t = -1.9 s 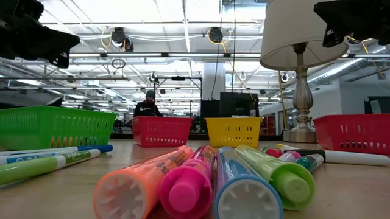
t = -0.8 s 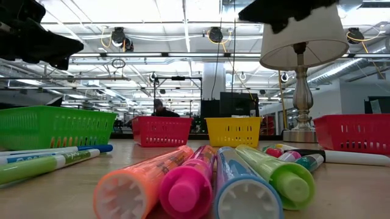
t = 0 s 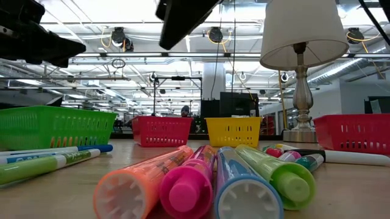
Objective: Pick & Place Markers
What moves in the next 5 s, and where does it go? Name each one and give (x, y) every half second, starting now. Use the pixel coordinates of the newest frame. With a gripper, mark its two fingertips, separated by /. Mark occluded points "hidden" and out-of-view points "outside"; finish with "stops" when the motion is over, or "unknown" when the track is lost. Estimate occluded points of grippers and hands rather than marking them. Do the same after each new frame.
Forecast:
robot's right gripper: (162, 53)/(162, 53) (205, 81)/(193, 86) (257, 103)/(219, 102) (253, 129)/(215, 124) (254, 94)/(236, 97) (264, 126)/(252, 123) (246, 117)/(239, 115) (185, 66)/(180, 68) (102, 46)/(97, 49) (47, 81)/(49, 80) (59, 101)/(51, 95)

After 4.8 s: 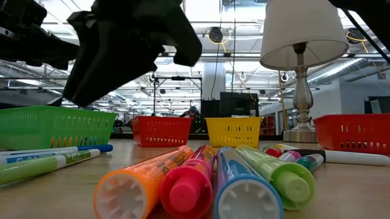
light green Expo marker: (44, 165) (44, 165) (45, 165) (58, 163) (70, 162) (84, 161) (104, 149) (130, 59) hidden hidden hidden
robot's right gripper: (77, 107)/(71, 102) (44, 114)/(32, 106) (65, 150)/(52, 143) (87, 161)/(74, 155) (128, 198)/(122, 196) (140, 204)/(138, 203) (127, 155)/(126, 154) (119, 70)/(118, 70) outside outside outside

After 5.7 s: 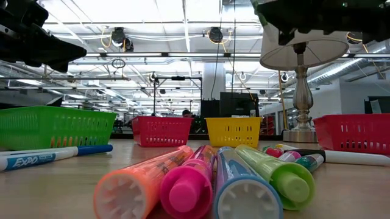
light green Expo marker: (258, 9) (222, 10) (155, 40) (157, 97) (158, 102) (160, 105) hidden hidden hidden hidden hidden
robot's right gripper: (257, 8)/(257, 9) outside/(215, 1) (156, 41)/(157, 41) (157, 96)/(158, 96) (157, 103)/(158, 104) (157, 105)/(160, 106) (154, 91)/(157, 93) outside (265, 81)/(265, 81) (253, 101)/(247, 99) (247, 134)/(240, 130)

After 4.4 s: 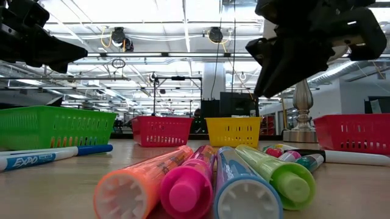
bright green pen: (268, 150) (268, 150) (268, 150) (258, 151) (241, 151) (229, 149) (227, 148) (221, 148) (223, 148) (223, 148) (224, 145)
orange highlighter: (141, 182) (141, 182) (141, 182) (140, 182) (30, 176) hidden (11, 169) (29, 181) (68, 187) (134, 184) (95, 187)
pink highlighter: (189, 182) (189, 182) (189, 182) (188, 183) (78, 188) (14, 169) (46, 186) (115, 185) (173, 179) (177, 180) (162, 182)
blue highlighter: (244, 186) (244, 186) (244, 186) (244, 186) (184, 187) (206, 186) (232, 185) (208, 186) (236, 184) (239, 183) (226, 184)
yellow-green Sharpie highlighter: (277, 176) (277, 176) (277, 176) (277, 173) (241, 167) (243, 163) (245, 163) (240, 165) (245, 163) stops
light blue Expo marker: (28, 161) (28, 161) (28, 161) (28, 161) (28, 161) (24, 159) (27, 160) (34, 162) stops
robot's right gripper: (258, 100)/(252, 99) (249, 137)/(243, 133) (258, 145)/(250, 140) (260, 157)/(251, 152) (263, 160)/(254, 155) (252, 157)/(247, 154) (237, 150)/(237, 150) (231, 143)/(231, 143) (223, 126)/(222, 125) (231, 153)/(222, 146) (237, 175)/(233, 172)

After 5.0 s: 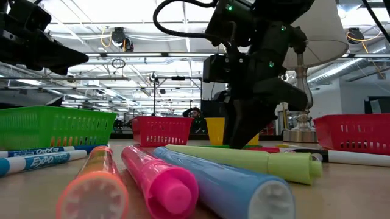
bright green pen: (224, 148) (230, 96) (237, 45) (253, 23) (282, 46) (287, 54) (262, 67) (239, 91) (235, 109) (235, 118) hidden
orange highlighter: (94, 187) (98, 187) (102, 186) (105, 186) stops
pink highlighter: (161, 182) (166, 181) (170, 181) stops
blue highlighter: (225, 184) (229, 184) (233, 184) stops
robot's right gripper: (237, 175)/(232, 171) (230, 155)/(229, 154) (212, 22)/(211, 22) (261, 32)/(261, 32) (295, 50)/(294, 51) (294, 66)/(293, 67) (260, 67)/(260, 67) (246, 94)/(245, 93) (242, 114)/(241, 113) (238, 119)/(236, 118) (236, 110)/(233, 108)

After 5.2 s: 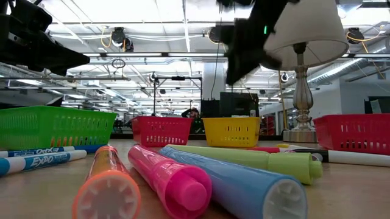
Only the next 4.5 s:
robot's right gripper: (229, 89)/(227, 87) outside (302, 18)/(302, 18) (303, 36)/(303, 36) (302, 44)/(302, 44) (301, 47)/(301, 47) (299, 49)/(299, 49) (289, 14)/(289, 14) (293, 46)/(293, 46) (322, 99)/(319, 99)

